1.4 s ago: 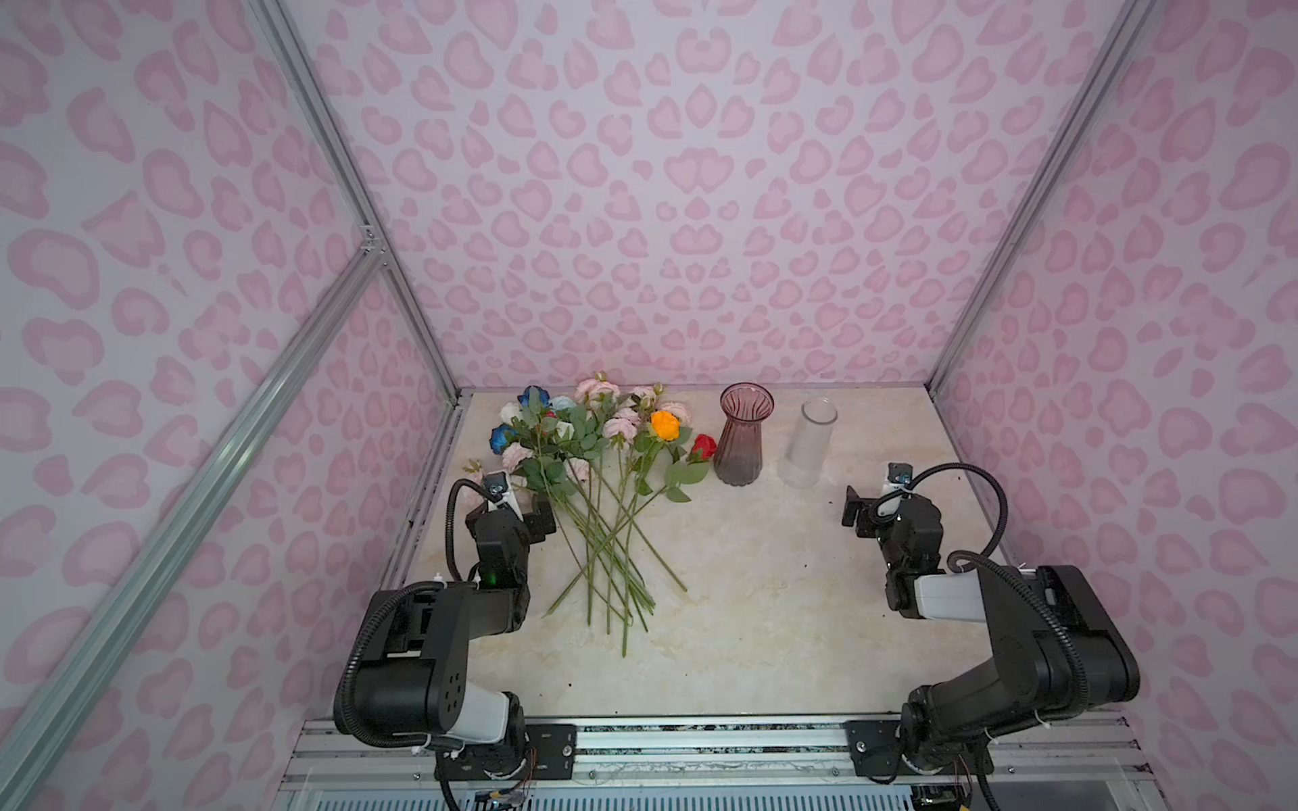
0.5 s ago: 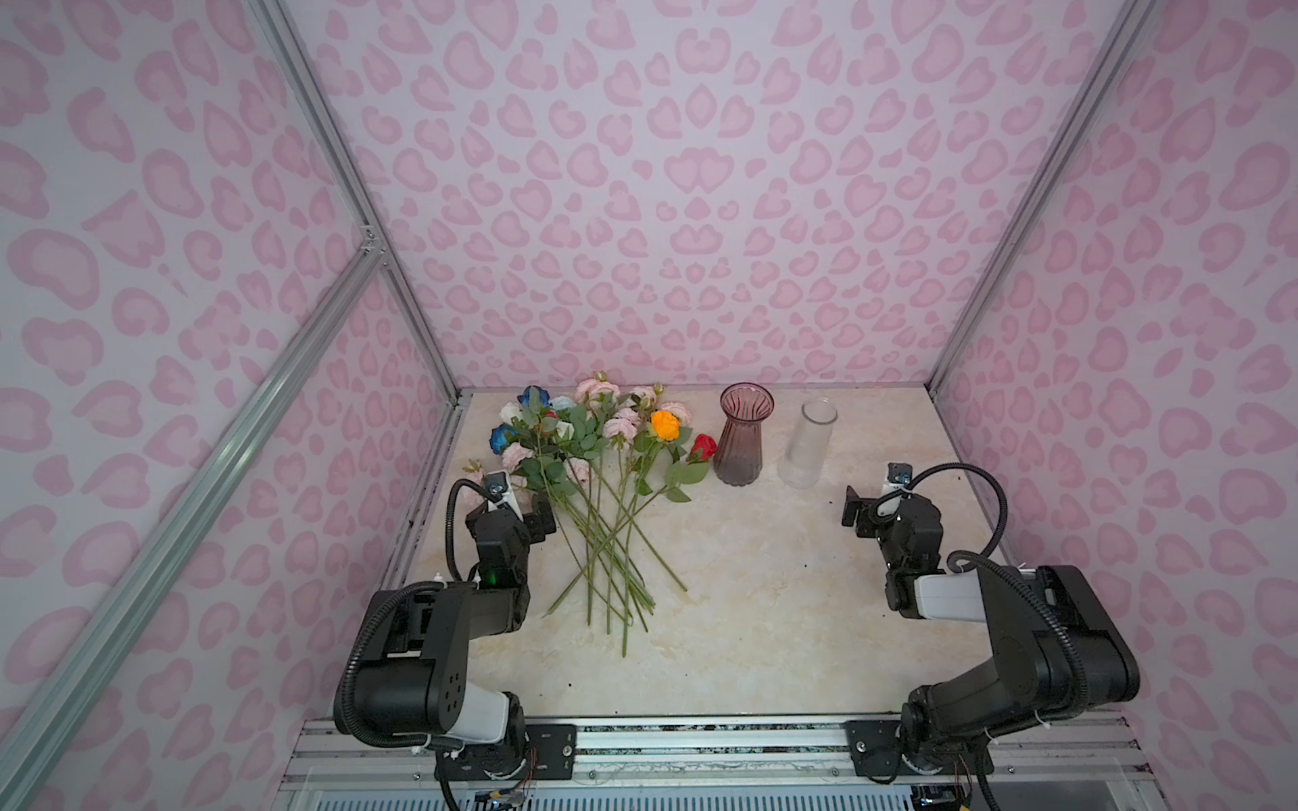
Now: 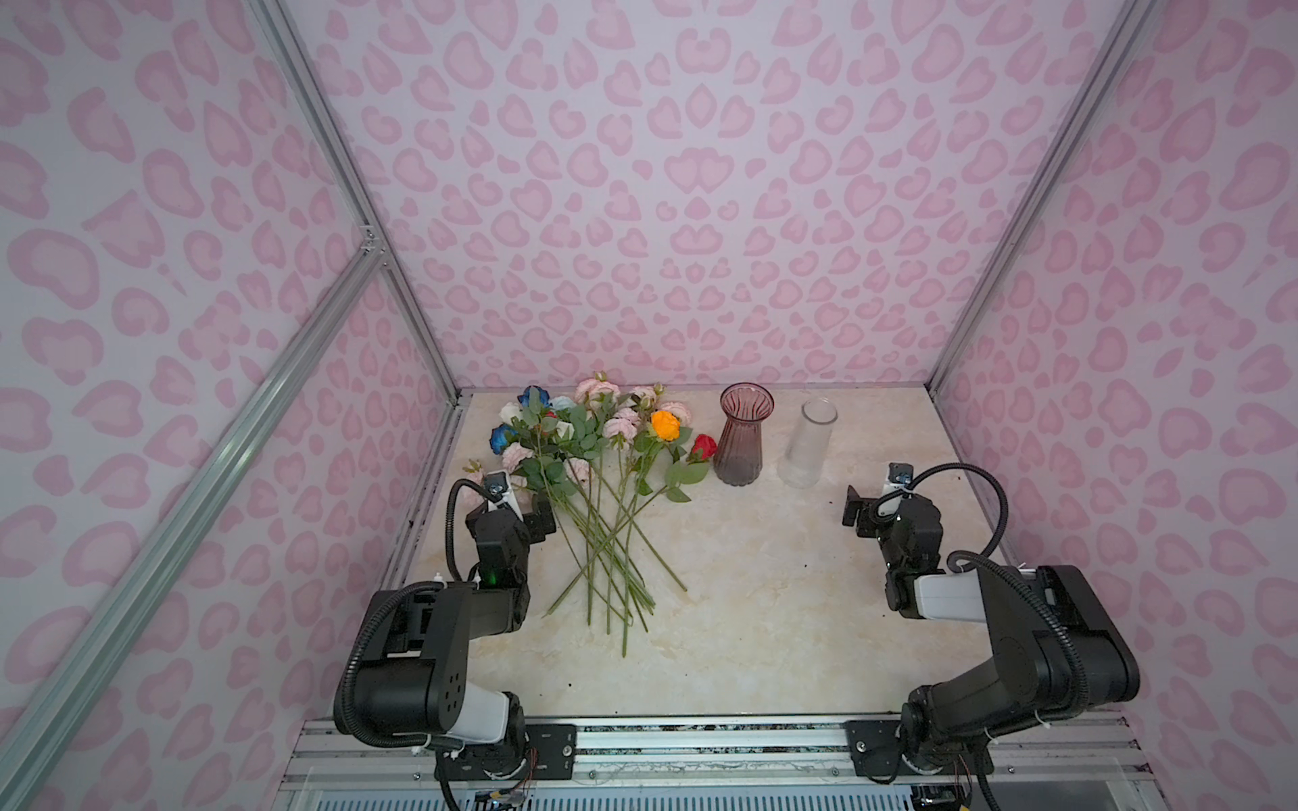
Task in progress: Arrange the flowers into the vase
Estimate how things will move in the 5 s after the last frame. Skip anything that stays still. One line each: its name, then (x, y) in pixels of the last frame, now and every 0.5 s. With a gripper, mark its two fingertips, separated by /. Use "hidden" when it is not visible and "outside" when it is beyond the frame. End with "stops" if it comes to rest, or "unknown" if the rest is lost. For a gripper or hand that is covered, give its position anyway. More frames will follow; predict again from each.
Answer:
ribbed purple glass vase: (742, 434) (742, 434) (742, 434) (742, 434) (742, 434) (742, 434) (742, 434) (742, 435) (745, 437) (746, 466) (749, 508)
robot's left gripper: (490, 502)/(540, 493) (456, 453)/(513, 439) (487, 424)/(525, 398) (559, 430)/(588, 411) (599, 451)/(628, 434) (609, 457)/(636, 442) stops
robot's right gripper: (851, 489)/(902, 492) (881, 444)/(939, 457) (915, 437)/(937, 453) (872, 425)/(883, 430) (786, 408)/(797, 411) (768, 393)/(785, 396) (764, 405)/(778, 407) (762, 404)/(766, 405) (764, 409)/(768, 410) (758, 431)/(761, 432) (775, 498)/(778, 499)

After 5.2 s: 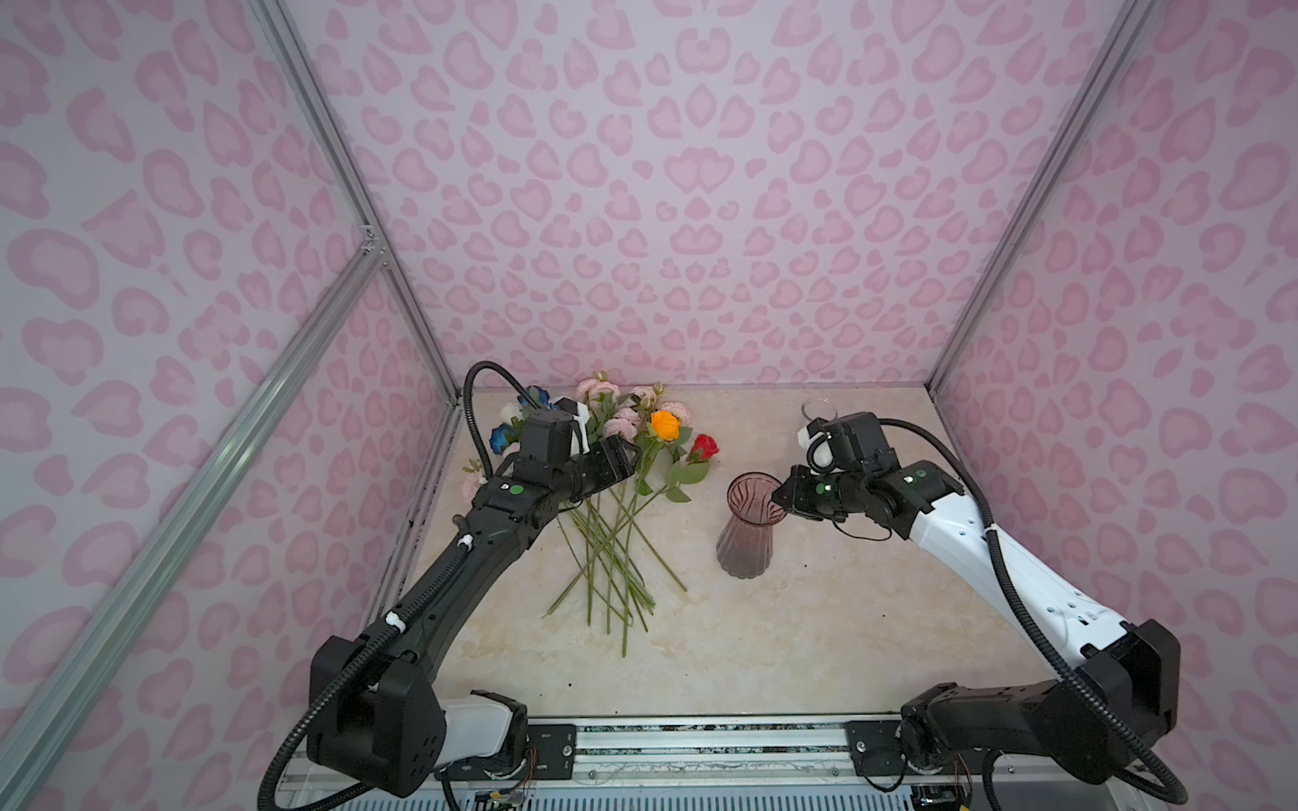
orange rose: (643, 507) (643, 507) (643, 500) (645, 466) (646, 433) (654, 405) (687, 402) (692, 406) (716, 385) (814, 321) (803, 358)
robot's left gripper: (612, 466)/(641, 452) (602, 473)/(631, 462) (617, 535)/(631, 534) (630, 547)/(633, 547) (630, 491)/(632, 491) (671, 481)/(673, 482) (690, 482)/(692, 483) (684, 488)/(688, 490) (618, 493)/(654, 503) (551, 526)/(585, 521) (543, 532)/(577, 522)
robot's right gripper: (773, 498)/(776, 499) (794, 483)/(808, 486) (814, 489)/(825, 490) (820, 493)/(829, 494) (823, 481)/(831, 481) (733, 462)/(743, 454) (686, 461)/(695, 454) (677, 450)/(678, 450) (691, 436)/(692, 435) (785, 364)/(786, 364) (798, 380)/(799, 379)

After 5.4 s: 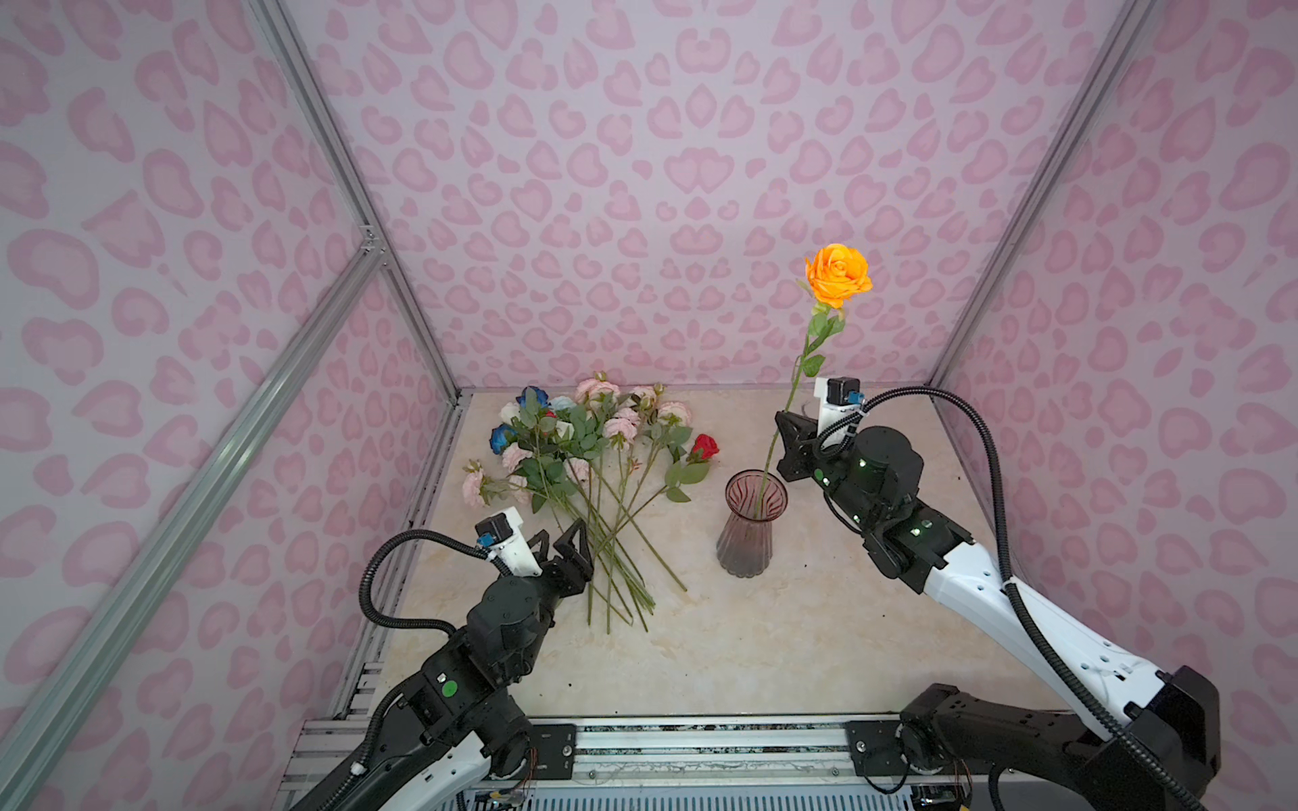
orange rose: (793, 387) (769, 434) (775, 420) (763, 418) stops
blue rose: (564, 487) (564, 487) (564, 487) (564, 487) (564, 487) (564, 487) (564, 487) (564, 487) (550, 460) (574, 420) (628, 406)
robot's left gripper: (548, 531)/(583, 521) (551, 532)/(586, 522) (554, 530)/(590, 519) (565, 523)/(602, 512) (596, 501)/(633, 494) (599, 507)/(626, 505) (534, 527)/(559, 514) (555, 522)/(561, 519) (549, 485)/(551, 485) (550, 443)/(552, 443) (645, 466)/(646, 467)
robot's right gripper: (778, 416)/(778, 415) (756, 457)/(762, 456) (765, 464)/(773, 463) (791, 470)/(800, 469) (840, 496)/(851, 496) (833, 507)/(844, 508) (830, 512)/(840, 512) (833, 512)/(843, 512) (833, 512)/(842, 512) (831, 498)/(842, 497) (768, 479)/(784, 466)

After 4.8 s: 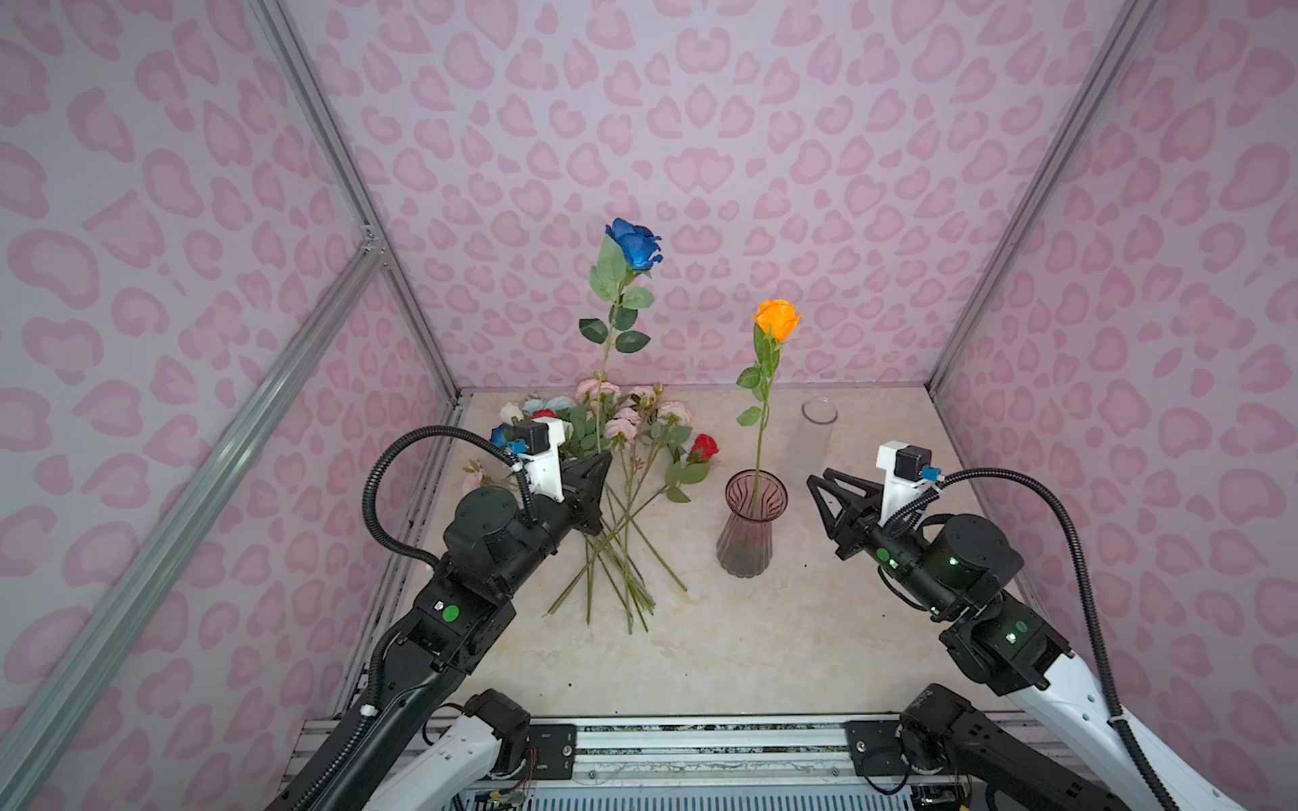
blue rose: (606, 403) (660, 410) (690, 414) (696, 404) (750, 355) (799, 328) (791, 378) (769, 411) (759, 414) stops
robot's left gripper: (609, 455)/(611, 455) (678, 479)/(680, 480) (681, 481)/(683, 482) (673, 477)/(681, 483) (609, 492)/(640, 502) (573, 508)/(606, 511) (582, 511)/(615, 514) (587, 513)/(620, 515) (590, 516)/(622, 518) (596, 520)/(628, 520) (588, 518)/(617, 512)
robot's right gripper: (808, 478)/(822, 473) (715, 475)/(729, 460) (675, 453)/(685, 443) (664, 447)/(665, 446) (710, 388)/(710, 387) (790, 330)/(790, 330) (765, 398)/(767, 398) (761, 430)/(770, 428) (762, 459)/(773, 457) (780, 469)/(791, 467) (808, 487)/(821, 485)

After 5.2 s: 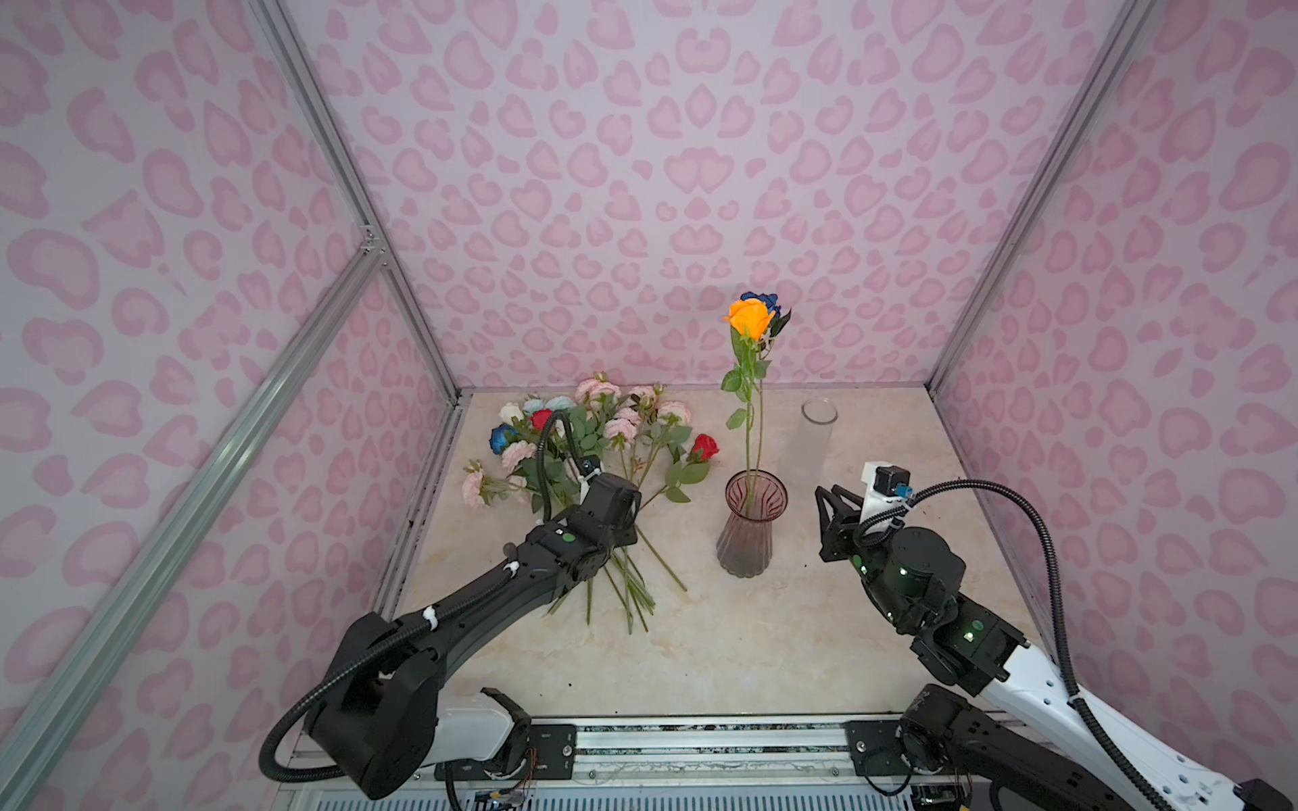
red rose: (641, 509) (641, 509) (642, 506) (642, 502) (643, 499) (623, 444) (613, 408) (645, 401) (633, 408) (661, 385) (817, 322)
robot's left gripper: (598, 516)/(624, 512) (621, 516)/(640, 518) (628, 517)/(638, 520) (632, 514)/(640, 517) (634, 499)/(635, 499) (615, 464)/(616, 464) (612, 456)/(614, 456) (640, 462)/(641, 463) (637, 471)/(638, 472) (583, 467)/(612, 483) (531, 498)/(569, 492)
robot's right gripper: (818, 490)/(831, 489) (815, 498)/(828, 498) (815, 503)/(828, 503) (814, 503)/(827, 503) (816, 503)/(829, 503) (815, 494)/(827, 494) (761, 488)/(779, 477) (653, 519)/(669, 497) (627, 502)/(629, 499) (648, 481)/(648, 480) (774, 397)/(775, 397)

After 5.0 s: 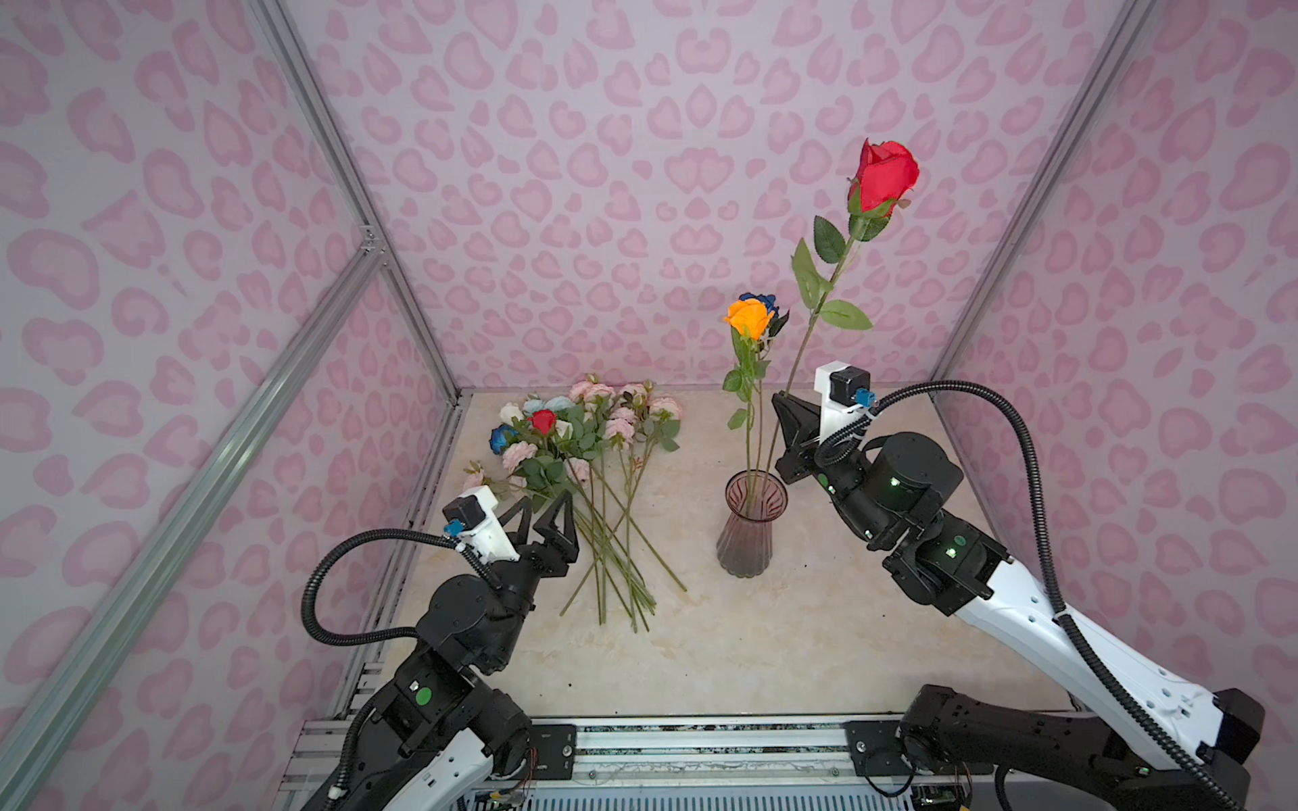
red rose: (817, 322) (799, 361) (767, 426) stops
pale pink flower sprig: (631, 487) (631, 487) (631, 487) (631, 487) (631, 487) (631, 487) (630, 487) (624, 486) (623, 481) (623, 476) (621, 438)
robot's left gripper: (531, 498)/(569, 492) (554, 503)/(591, 495) (556, 506)/(594, 498) (565, 508)/(602, 499) (581, 505)/(610, 496) (605, 515)/(626, 510) (614, 520)/(626, 520) (618, 522)/(620, 522) (629, 504)/(631, 504) (625, 499)/(627, 499) (623, 475)/(625, 475)
robot's right gripper: (774, 397)/(775, 397) (771, 419)/(772, 419) (762, 455)/(768, 453) (767, 466)/(775, 463) (790, 484)/(799, 481) (793, 495)/(803, 493) stops

